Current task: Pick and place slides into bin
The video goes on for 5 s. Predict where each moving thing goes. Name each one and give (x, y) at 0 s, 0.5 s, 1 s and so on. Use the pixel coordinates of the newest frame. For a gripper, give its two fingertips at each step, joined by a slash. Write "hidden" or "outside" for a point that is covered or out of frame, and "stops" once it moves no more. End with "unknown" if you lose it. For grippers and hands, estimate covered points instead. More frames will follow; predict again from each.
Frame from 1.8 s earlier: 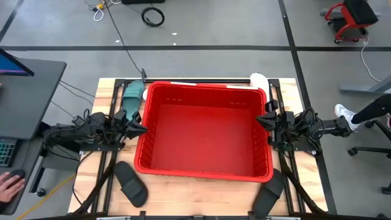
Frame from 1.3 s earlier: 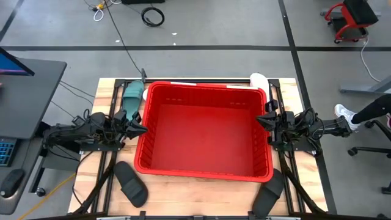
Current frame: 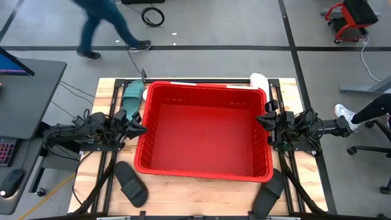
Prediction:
robot's right gripper: (255, 118)/(255, 117) (255, 118)/(255, 117) (257, 112)/(257, 111) (259, 101)/(259, 100) (233, 135)/(233, 134) (239, 174)/(239, 173) (266, 209)/(266, 208) (272, 202)/(274, 196) (272, 198)/(279, 185) (273, 191)/(279, 181) (276, 178)/(278, 175)

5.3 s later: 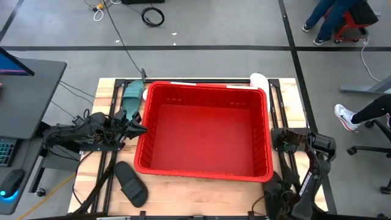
black slide sandal: (273, 197) (278, 216) (246, 167) (234, 125) (236, 125) (238, 126) stops
robot's left gripper: (148, 130)/(147, 132) (148, 130)/(147, 132) (148, 130)/(147, 132) (148, 130)/(147, 132) (148, 130)/(147, 132) (145, 124)/(143, 126) (130, 118)/(128, 120) (131, 113)/(130, 114) (147, 135)/(146, 135) (128, 180)/(128, 180) (122, 183)/(122, 184)
robot's right gripper: (277, 183)/(278, 183) (280, 215)/(280, 214) (243, 148)/(243, 148) (239, 112)/(239, 112) (241, 113)/(241, 112) (242, 116)/(243, 115) (241, 119)/(243, 116) (239, 126)/(241, 117) (228, 132)/(230, 121) (235, 119)/(240, 108) (240, 114)/(247, 103)

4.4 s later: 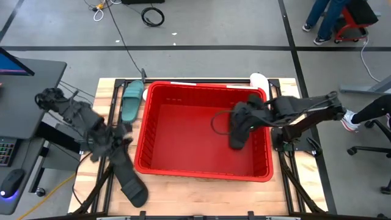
black slide sandal: (131, 184) (131, 184) (131, 184) (131, 184) (131, 184) (131, 186) (132, 193) (127, 209) (143, 181) (174, 147) (205, 147)
robot's left gripper: (131, 171)/(131, 171) (122, 183)/(122, 184) (122, 186)/(124, 191) (125, 184)/(127, 190) (128, 185)/(130, 190) (130, 188)/(131, 192) (130, 201)/(131, 201) outside (138, 197)/(137, 197) (178, 157)/(178, 158) (208, 156)/(207, 157)
robot's right gripper: (233, 122)/(238, 111) (240, 112)/(247, 102) (241, 124)/(246, 113) (243, 134)/(248, 124) (244, 135)/(248, 125) (244, 135)/(248, 125) (244, 136)/(248, 125) (245, 138)/(249, 126) (238, 140)/(242, 123) (224, 162)/(225, 144) (231, 147)/(227, 125)

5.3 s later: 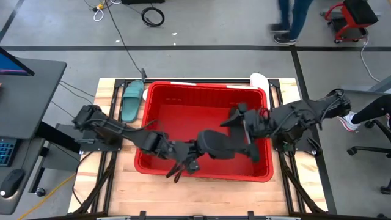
black slide sandal: (222, 144) (224, 141) (226, 142) (226, 142) (227, 142) (228, 142) (226, 140) (223, 138) (229, 128) (233, 125) (235, 126)
robot's left gripper: (215, 147)/(215, 147) (216, 142)/(216, 142) (216, 142)/(215, 142) (217, 141)/(217, 141) (217, 141)/(217, 141) (217, 139)/(217, 139) (218, 134)/(218, 134) (220, 136)/(216, 137) (210, 127)/(204, 133) (172, 95)/(175, 107) (127, 72)/(134, 81)
robot's right gripper: (223, 150)/(219, 127) (215, 146)/(214, 124) (212, 152)/(209, 129) (212, 152)/(209, 130) (213, 151)/(210, 130) (216, 152)/(213, 132) (212, 146)/(209, 125) (212, 146)/(210, 128) (219, 131)/(222, 115) (225, 111)/(237, 105) (225, 116)/(239, 114)

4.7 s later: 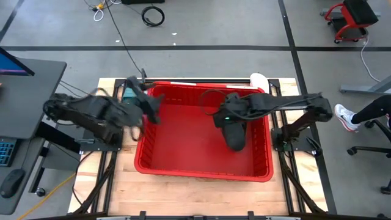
black slide sandal: (233, 126) (236, 125) (238, 126) (239, 127) (240, 128) (241, 126) stops
robot's left gripper: (157, 82)/(163, 93) (116, 73)/(122, 81) (118, 80)/(123, 87) (119, 81)/(123, 88) (119, 82)/(122, 88) (119, 82)/(123, 88) (119, 82)/(123, 88) (119, 83)/(123, 90) (137, 75)/(141, 79) (173, 51)/(177, 53) (170, 42)/(174, 44)
robot's right gripper: (220, 116)/(233, 112) (228, 112)/(241, 111) (229, 114)/(242, 113) (232, 118)/(246, 119) (233, 116)/(249, 116) (232, 111)/(248, 109) (231, 109)/(247, 105) (232, 99)/(247, 97) (256, 71)/(271, 75) (253, 70)/(268, 74) (244, 76)/(258, 78)

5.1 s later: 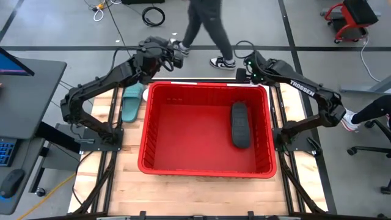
black slide sandal: (240, 126) (239, 133) (239, 133) (239, 133) (239, 133) (238, 132) (231, 129) stops
black slide sandal: (241, 125) (240, 131) (240, 131) (240, 131) (240, 131) (238, 131) (232, 128) stops
red plastic bin: (208, 130) (205, 134) (205, 134) (205, 134) (205, 134) (203, 134) (197, 134) stops
robot's left gripper: (168, 41)/(173, 43) (163, 32)/(168, 34) (163, 33)/(167, 35) (163, 32)/(166, 34) (164, 32)/(168, 34) (167, 35)/(171, 38) (167, 35)/(171, 38) (169, 33)/(173, 36) (170, 40)/(173, 42) (164, 42)/(167, 45) (157, 30)/(161, 32)
robot's right gripper: (241, 78)/(255, 81) (231, 82)/(244, 85) (237, 70)/(251, 69) (254, 78)/(269, 81) (262, 96)/(276, 98) (247, 104)/(261, 104) (242, 92)/(255, 94) (259, 70)/(271, 77) (248, 72)/(259, 77) (247, 76)/(260, 77) (246, 79)/(258, 77)

